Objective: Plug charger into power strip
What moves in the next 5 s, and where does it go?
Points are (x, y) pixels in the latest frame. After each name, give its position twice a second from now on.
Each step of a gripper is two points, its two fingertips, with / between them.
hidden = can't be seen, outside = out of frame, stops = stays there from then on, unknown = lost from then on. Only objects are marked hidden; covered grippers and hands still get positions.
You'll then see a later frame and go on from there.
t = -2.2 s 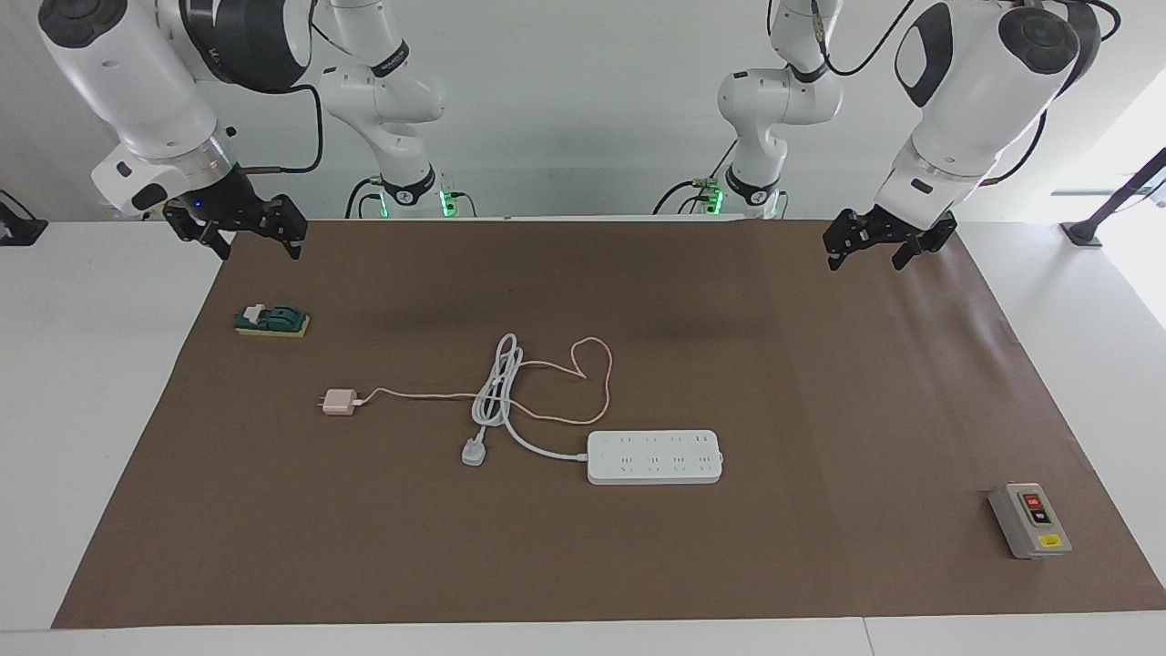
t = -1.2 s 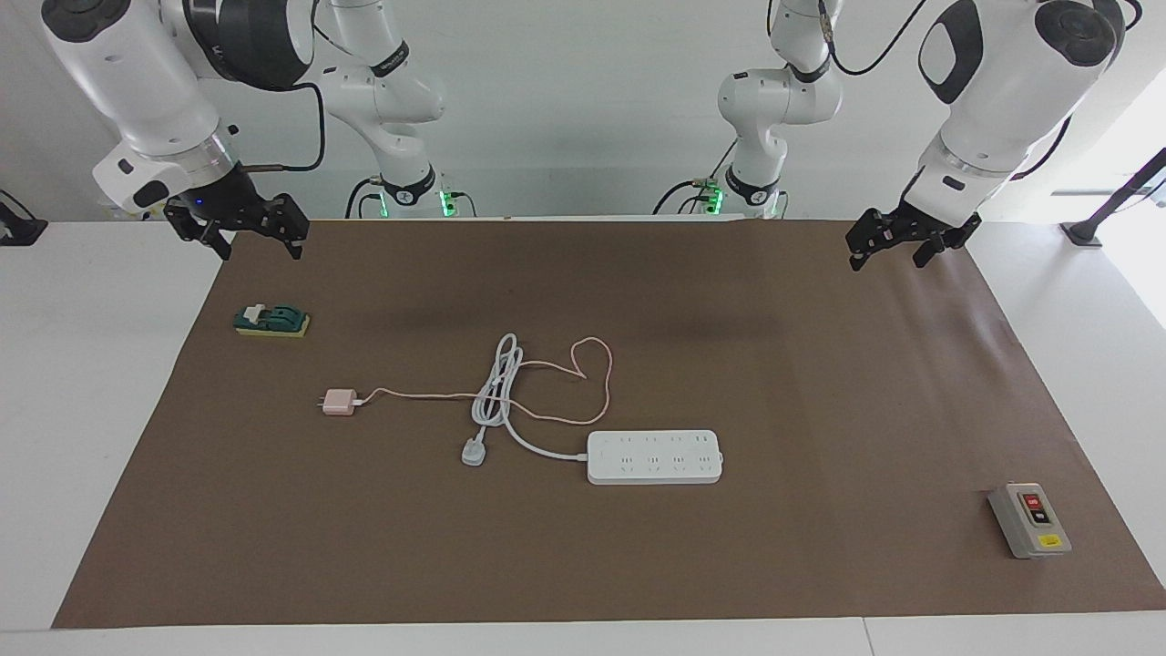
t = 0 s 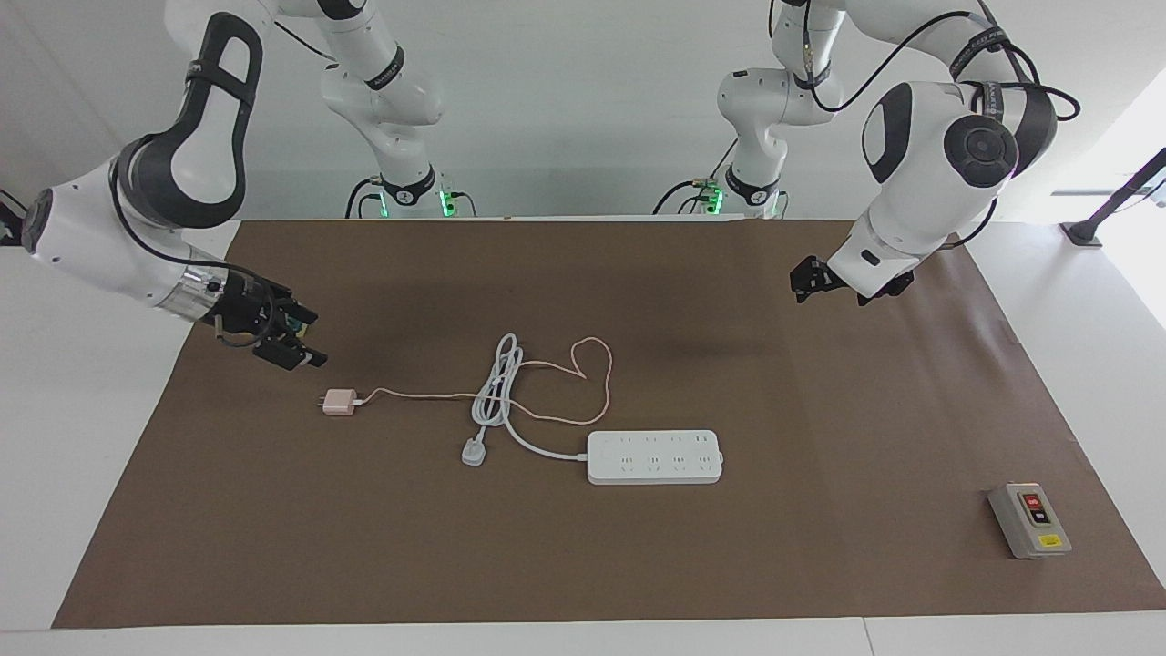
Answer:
pink charger with cable: (339, 401) (339, 401) (339, 401) (339, 401) (339, 401) (340, 398) (344, 392) (359, 391) (399, 377) (479, 371) (563, 369)
robot's left gripper: (803, 297)/(860, 299) (777, 294)/(828, 305) (744, 326)/(772, 343) (731, 331)/(743, 355) (751, 350)/(742, 375) (712, 382)/(704, 406) (695, 362)/(690, 388) (683, 359)/(678, 386) (684, 360)/(678, 386) (685, 358)/(678, 384) (684, 335)/(677, 365)
robot's right gripper: (314, 321)/(323, 360) (325, 352)/(318, 395) (334, 364)/(326, 408) (346, 366)/(342, 407) (342, 369)/(337, 408) (341, 375)/(334, 413) (345, 384)/(342, 404) (361, 389)/(359, 410) (394, 368)/(395, 393) (478, 351)/(483, 377) (564, 359)/(568, 385)

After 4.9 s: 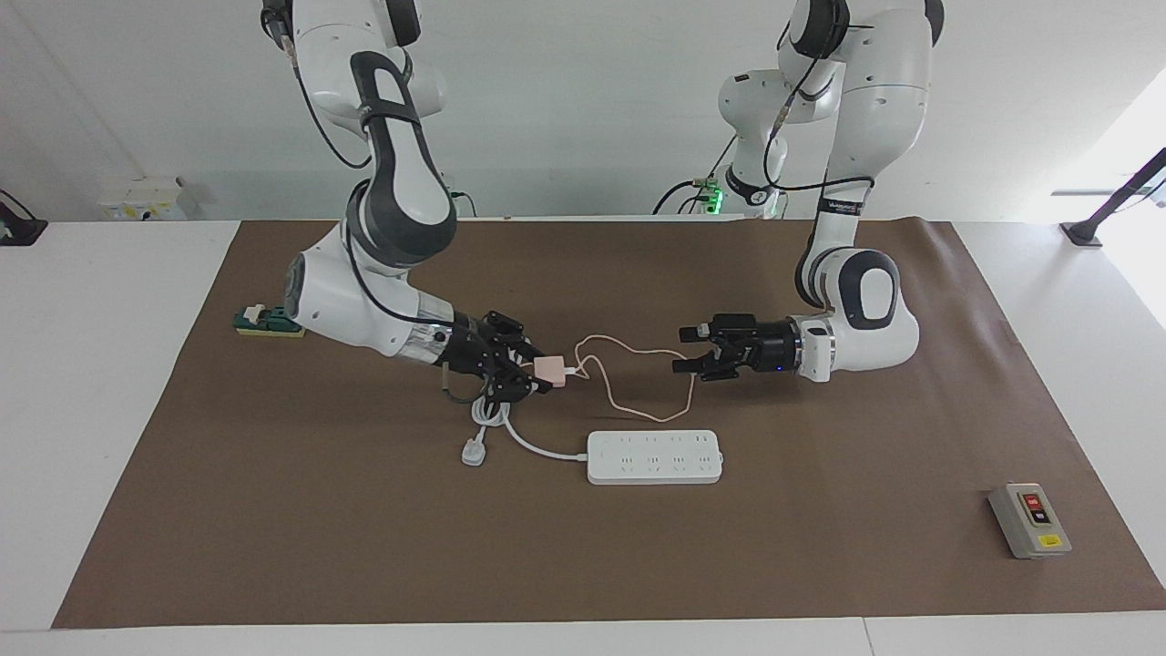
pink charger with cable: (548, 370) (616, 366) (649, 366) (665, 355) stops
robot's left gripper: (684, 338)/(677, 367) (683, 335)/(677, 365) (683, 334)/(677, 365) (693, 334)/(685, 364) (760, 332)/(746, 364) (787, 325)/(774, 362) (733, 340)/(728, 375) (701, 344)/(696, 377) (694, 346)/(688, 378) (692, 341)/(685, 374) (687, 336)/(679, 369)
robot's right gripper: (543, 360)/(548, 385) (609, 355)/(613, 381) (640, 355)/(644, 379) (656, 344)/(661, 368) stops

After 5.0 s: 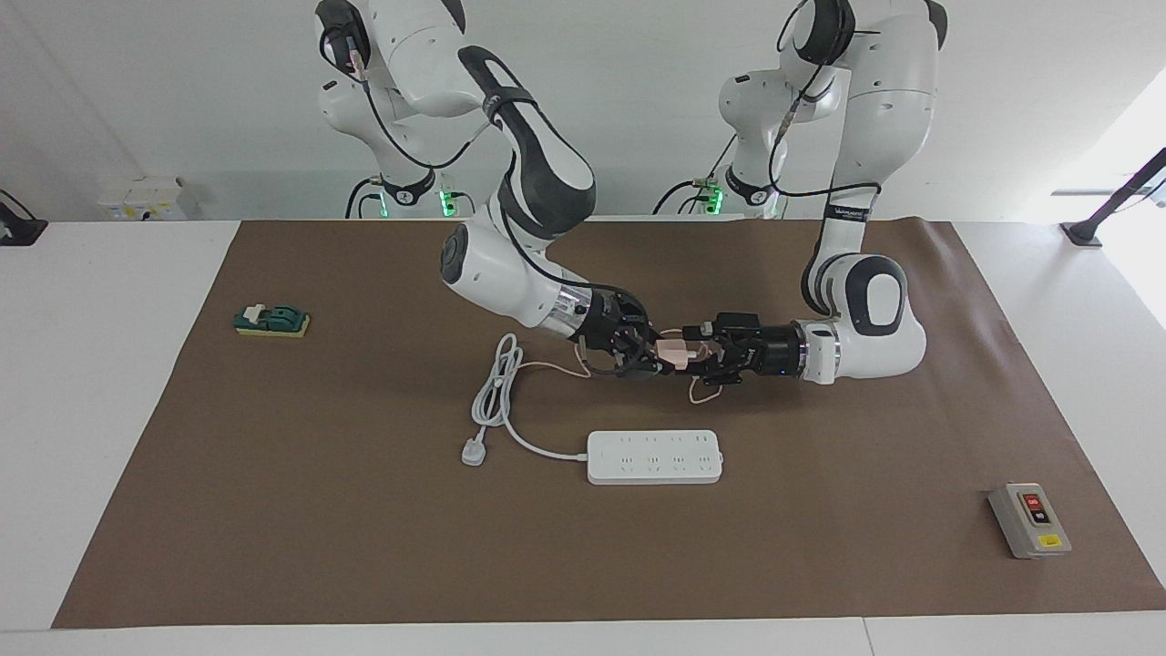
pink charger with cable: (672, 352) (672, 352) (674, 352) (676, 348) (690, 345) (746, 302) (801, 260) (826, 256) (842, 269) (851, 295) (830, 321)
robot's left gripper: (687, 336)/(680, 369) (684, 337)/(678, 368) (676, 348)/(674, 359) (677, 343)/(674, 355) (693, 340)/(690, 352) (779, 304)/(778, 314) (799, 253)/(805, 259) (819, 253)/(832, 253) (838, 272)/(854, 269) (844, 295)/(860, 290) (826, 323)/(841, 317)
robot's right gripper: (662, 343)/(668, 367) (663, 342)/(669, 367) (664, 342)/(670, 366) (656, 333)/(662, 379) (602, 340)/(604, 391) (492, 325)/(497, 376) (418, 313)/(439, 353) (378, 313)/(416, 341) (337, 321)/(391, 331) (274, 304)/(337, 298) (257, 257)/(323, 250)

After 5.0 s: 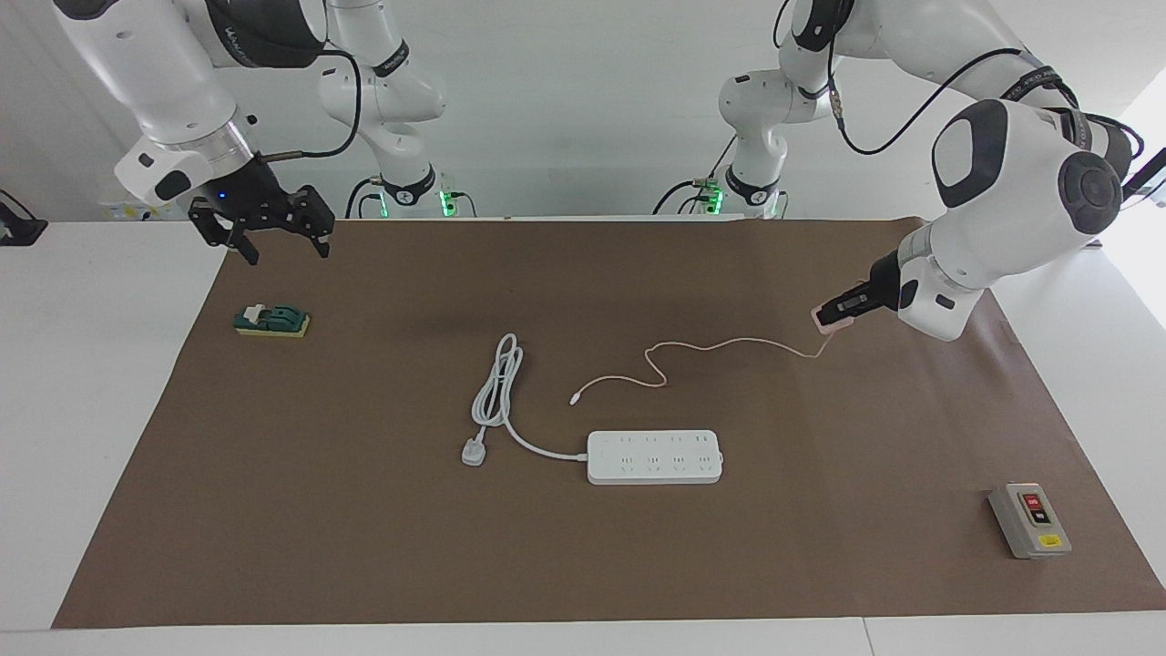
pink charger with cable: (831, 319) (821, 352) (772, 377) (729, 401) (714, 419) (714, 426) (711, 432) stops
robot's left gripper: (826, 320)/(840, 313) (822, 355)/(832, 342) (773, 385)/(774, 367) (733, 411)/(730, 394) (721, 428)/(716, 411) (721, 436)/(716, 420) (719, 443)/(714, 427) (712, 442)/(708, 425) stops

